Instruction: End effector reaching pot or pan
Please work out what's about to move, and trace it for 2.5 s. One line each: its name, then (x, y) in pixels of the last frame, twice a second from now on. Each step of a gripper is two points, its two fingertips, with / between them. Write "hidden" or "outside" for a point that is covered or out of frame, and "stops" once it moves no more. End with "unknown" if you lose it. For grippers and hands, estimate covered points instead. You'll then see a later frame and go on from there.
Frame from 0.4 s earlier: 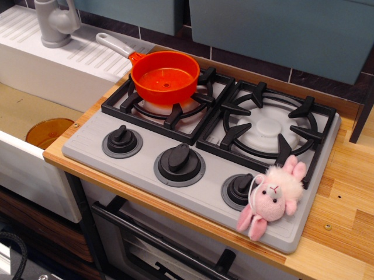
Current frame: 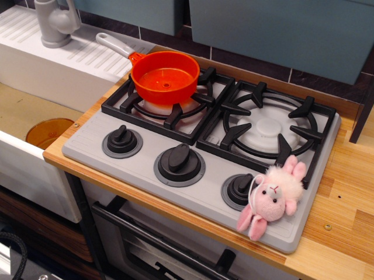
robot gripper: outside outside (181, 29)/(211, 50) (183, 55)/(215, 81) (182, 61)/(212, 88) (179, 62)/(208, 88)

